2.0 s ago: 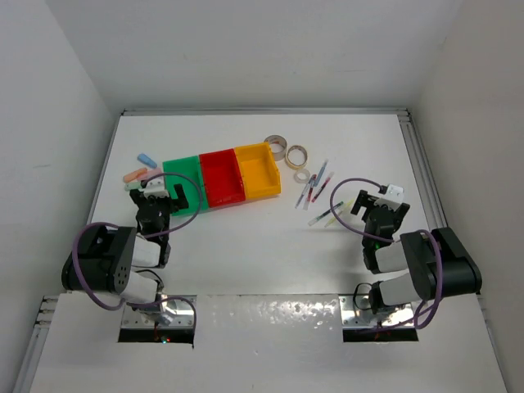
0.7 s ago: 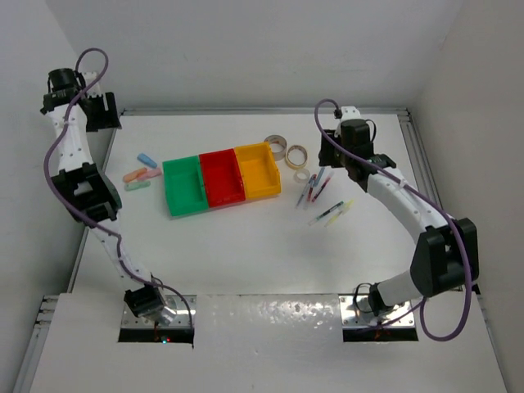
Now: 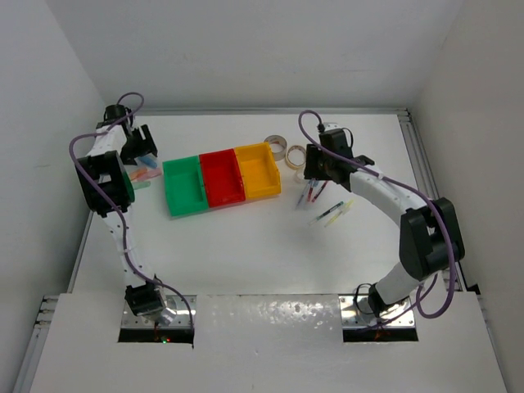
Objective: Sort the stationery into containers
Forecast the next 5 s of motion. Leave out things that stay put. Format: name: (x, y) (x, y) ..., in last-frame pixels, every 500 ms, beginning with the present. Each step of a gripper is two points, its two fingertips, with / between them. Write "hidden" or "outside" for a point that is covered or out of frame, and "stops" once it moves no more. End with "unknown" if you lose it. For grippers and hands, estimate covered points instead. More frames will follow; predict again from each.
blue mini highlighter: (147, 160) (145, 161) (152, 151) (168, 152) (189, 187) stops
green mini highlighter: (138, 185) (138, 185) (138, 185) (138, 185) hidden (138, 185) (138, 185) (138, 185) (138, 189) (138, 196) (151, 193)
robot's left gripper: (139, 163)/(157, 156) (143, 161)/(148, 158) (143, 138)/(149, 136) (182, 162)/(189, 161) (183, 176)/(195, 175) (138, 133)/(142, 132) (110, 166)/(127, 167) (127, 189)/(137, 194) (134, 183)/(143, 189) (139, 195)/(144, 198) (140, 179)/(146, 179)
robot's right gripper: (306, 172)/(320, 173) (309, 169)/(324, 169) (313, 166)/(327, 167) (312, 176)/(326, 176) (317, 182)/(332, 183) (316, 178)/(331, 178) (306, 188)/(321, 185) (283, 194)/(297, 186) (287, 196)/(300, 188) (291, 193)/(305, 184) (296, 186)/(310, 178)

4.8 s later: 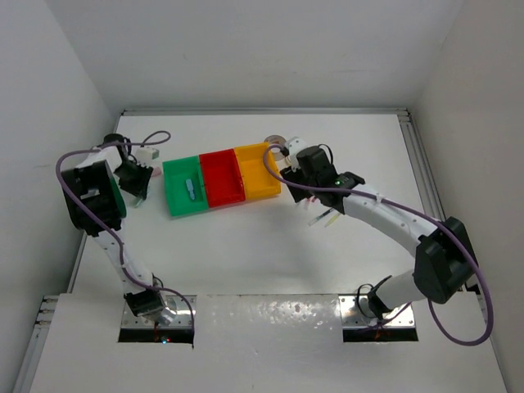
green mini highlighter: (141, 196) (163, 188) (188, 189) (184, 193) stops
pink mini highlighter: (149, 174) hidden hidden hidden (151, 181) (154, 190) (155, 191) (153, 188) (149, 158) (172, 166) (186, 186)
robot's left gripper: (140, 196)/(146, 197) (159, 152)/(165, 151) (180, 180)/(191, 177) (151, 125)/(159, 124) (145, 167)/(159, 170) (149, 165)/(160, 169) (148, 181)/(157, 188) (151, 189)/(157, 192) (134, 164)/(140, 163) (179, 185)/(184, 183) (175, 172)/(192, 169)
robot's right gripper: (293, 189)/(307, 180) (299, 183)/(314, 177) (306, 189)/(323, 183) (306, 188)/(324, 182) (307, 196)/(324, 190) (309, 200)/(326, 193) (308, 202)/(325, 195) (309, 202)/(326, 194) (309, 200)/(325, 193) (309, 198)/(326, 192) (312, 199)/(330, 193)

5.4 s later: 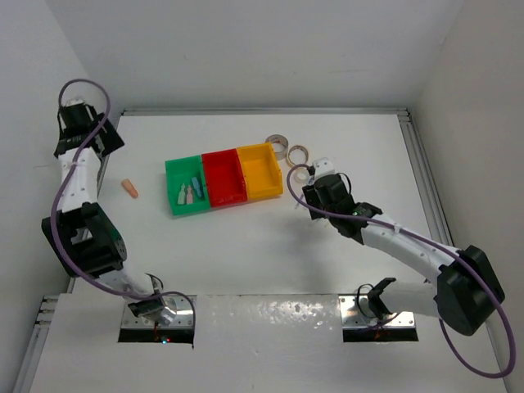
orange mini highlighter: (130, 188) (130, 188) (127, 199) (129, 201) (143, 185) (165, 154) (191, 181) (192, 192) stops
robot's left gripper: (101, 153)/(120, 143) (107, 194)/(126, 180) (121, 194)/(125, 192) (121, 203)/(134, 194) (131, 205)/(136, 202) (160, 155)/(166, 153) (188, 184)/(194, 182) (189, 162)/(192, 161) (169, 129)/(179, 128) (220, 141)/(230, 146) (229, 149)/(238, 154)
robot's right gripper: (313, 204)/(330, 197) (308, 199)/(325, 192) (309, 200)/(326, 193) (310, 200)/(327, 192) (311, 200)/(328, 192) (312, 198)/(329, 191) (310, 196)/(328, 191) (326, 188)/(327, 188) (340, 192)/(348, 194) (348, 200)/(355, 203) (334, 211)/(342, 214)

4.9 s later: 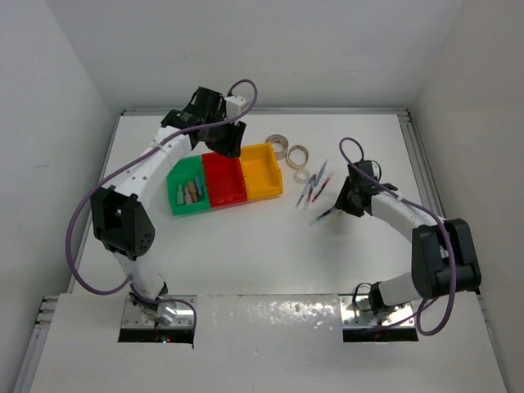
yellow highlighter pen: (339, 214) (341, 214) (343, 215) (343, 215) (365, 210) (381, 212) (378, 227) (376, 227) hidden (291, 154) (278, 146)
clear pen cap: (327, 224) (331, 225) (334, 226) (336, 228) (357, 222) (371, 224) (367, 238) (365, 237) hidden hidden hidden
robot's left gripper: (230, 149)/(240, 155) (224, 148)/(234, 153) (220, 147)/(230, 152) (217, 147)/(228, 151) (219, 148)/(230, 153) (220, 148)/(231, 153) (218, 148)/(229, 153) (217, 148)/(229, 152) (224, 149)/(237, 156) (261, 157)/(271, 166) (265, 161)/(271, 167)
robot's right gripper: (338, 207)/(346, 210) (334, 215)/(341, 218) (337, 216)/(342, 218) (340, 217)/(341, 217) (340, 193)/(341, 193) (382, 225)/(383, 226) (372, 232)/(373, 232) (372, 230)/(373, 231) (346, 186)/(347, 186) (277, 162)/(278, 161) (268, 152)/(269, 152)

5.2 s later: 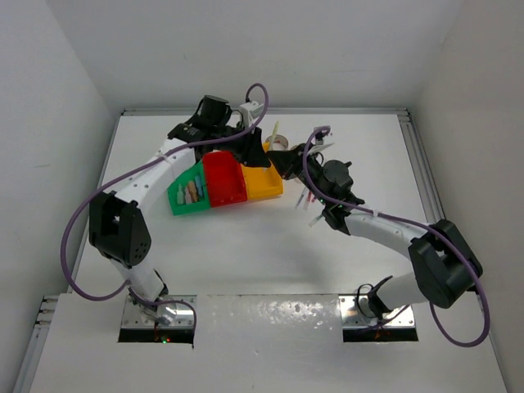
yellow highlighter pen: (272, 142) (253, 145) (234, 147) (234, 147) hidden hidden hidden (214, 168) (219, 168) stops
clear pen cap: hidden hidden (356, 229) (357, 229) (356, 228) (327, 209) (276, 187) (256, 193) (244, 190) stops
robot's left gripper: (268, 161)/(271, 164) (259, 162)/(261, 163) (232, 161)/(234, 162) (232, 160)/(233, 162) (230, 161)/(232, 162) (201, 150)/(202, 152) (192, 143)/(192, 146) (204, 155)/(204, 157) (212, 154)/(212, 155) stops
robot's right gripper: (268, 151)/(269, 151) (281, 156)/(296, 158) (352, 219)/(361, 225) (354, 232)/(361, 235) (359, 229)/(359, 229) (329, 196)/(329, 196) (274, 189)/(274, 189) (257, 190)/(258, 190) (246, 187)/(246, 187) (245, 190)/(245, 189) (248, 191)/(249, 191)

